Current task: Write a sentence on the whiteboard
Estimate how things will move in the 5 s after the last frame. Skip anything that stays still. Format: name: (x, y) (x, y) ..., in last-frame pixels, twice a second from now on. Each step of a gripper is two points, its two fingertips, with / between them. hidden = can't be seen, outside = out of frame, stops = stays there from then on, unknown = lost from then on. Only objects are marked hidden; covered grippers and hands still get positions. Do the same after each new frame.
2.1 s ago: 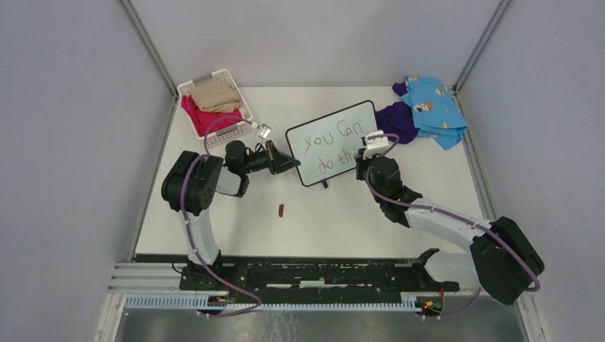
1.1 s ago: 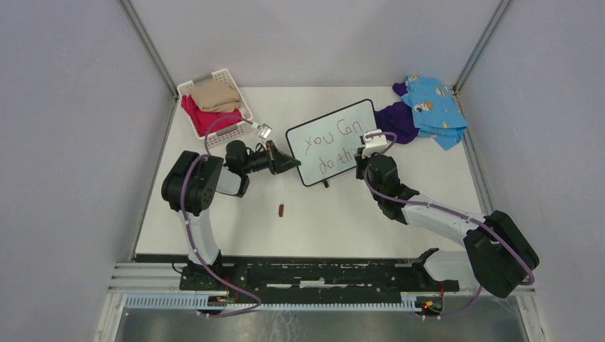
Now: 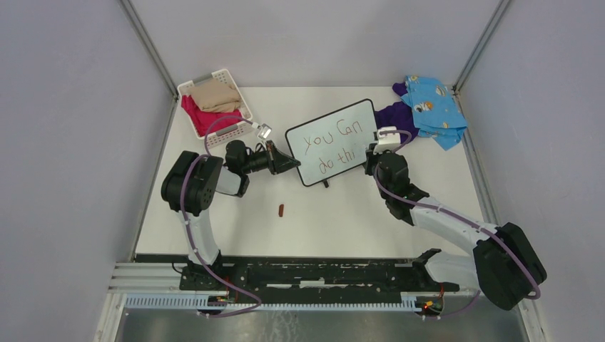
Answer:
white marker: (371, 154) (369, 154) (368, 155) (368, 157) (369, 159) (369, 161) (369, 161) (367, 162) (373, 161) (382, 161) (386, 165)
robot's right gripper: (369, 150)/(371, 150) (367, 152)/(369, 152) (365, 152)/(367, 152) (364, 153)/(366, 153) (365, 157)/(366, 157) (369, 160)/(371, 160) (366, 160)/(368, 160) (364, 161)/(365, 161) (361, 161)/(363, 161) (378, 155)/(380, 155) (384, 165)/(386, 165)

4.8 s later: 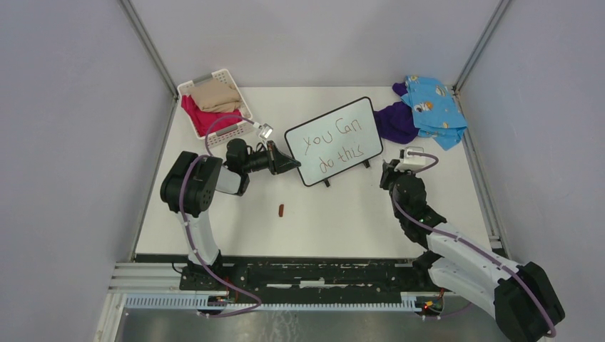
white marker: (389, 166) (380, 163) (378, 163) (380, 161) (379, 160) (378, 159) (377, 158) (377, 158) (382, 159) (386, 169) (386, 171)

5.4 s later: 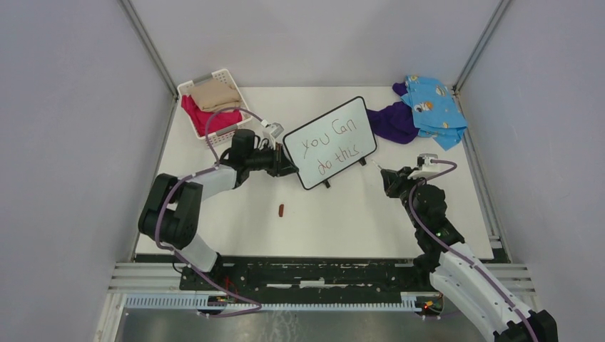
white marker: (386, 172) (386, 171) (381, 165) (382, 174) (384, 183) stops
robot's left gripper: (296, 169)/(298, 169) (259, 151)/(281, 156) (201, 170)/(225, 155) (228, 180)/(254, 175) (261, 203)/(280, 205) (270, 205)/(281, 207) (276, 207)/(283, 208) (272, 206)/(275, 206) stops
robot's right gripper: (383, 170)/(385, 170) (384, 170)/(386, 170) (381, 164)/(383, 164) (380, 181)/(382, 180) stops

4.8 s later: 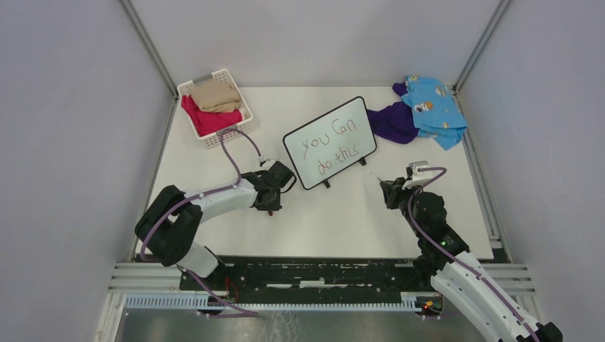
white marker: (384, 183) (384, 183) (378, 170) (351, 174) (324, 178) (304, 179) (296, 176) stops
red marker cap: (270, 210) (268, 211) hidden hidden hidden (262, 141) (267, 141) (271, 142) (273, 144) stops
robot's left gripper: (267, 207)/(272, 207) (267, 208)/(270, 208) (261, 180)/(263, 179) (270, 151)/(272, 151) (259, 137)/(260, 136) (260, 137)/(260, 135) (265, 135)/(265, 134) (269, 137)/(268, 136) (271, 140)/(271, 139) stops
robot's right gripper: (382, 182)/(384, 182) (381, 182)/(383, 182) (377, 170)/(379, 169) (344, 168)/(346, 166) (312, 191)/(314, 189) (306, 182)/(309, 180) (298, 180)/(301, 178) stops

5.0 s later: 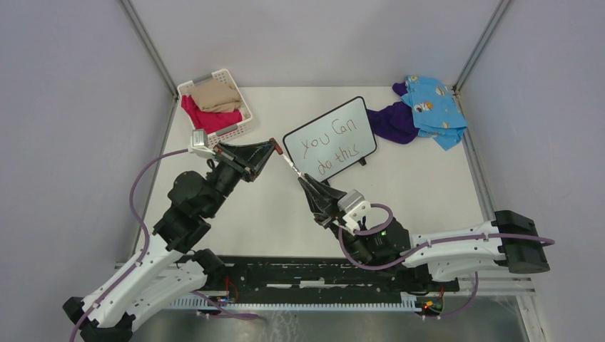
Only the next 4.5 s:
white marker: (297, 171) (298, 169) (299, 165) (301, 160) (303, 156) (310, 150) (316, 146) (317, 153) (317, 161) (318, 164)
red marker cap: (277, 146) (280, 148) (284, 145) (288, 141) (292, 139) (300, 132) (307, 127) (305, 137) (303, 147) (301, 148)
robot's left gripper: (275, 142)/(275, 141) (278, 144)/(279, 143) (282, 143)/(282, 142) (287, 135)/(287, 134) (291, 137)/(292, 136) (309, 150)/(309, 150) (314, 163)/(314, 162) (286, 145)/(294, 141) (303, 142)/(310, 140) (300, 143)/(304, 142)
robot's right gripper: (300, 176)/(302, 175) (300, 174)/(303, 172) (302, 167)/(305, 166) (304, 160)/(307, 158) (306, 158)/(308, 156) (312, 150)/(315, 149) (317, 147)/(320, 145) (326, 160)/(328, 158) (319, 168)/(321, 166) (320, 167)/(322, 165)

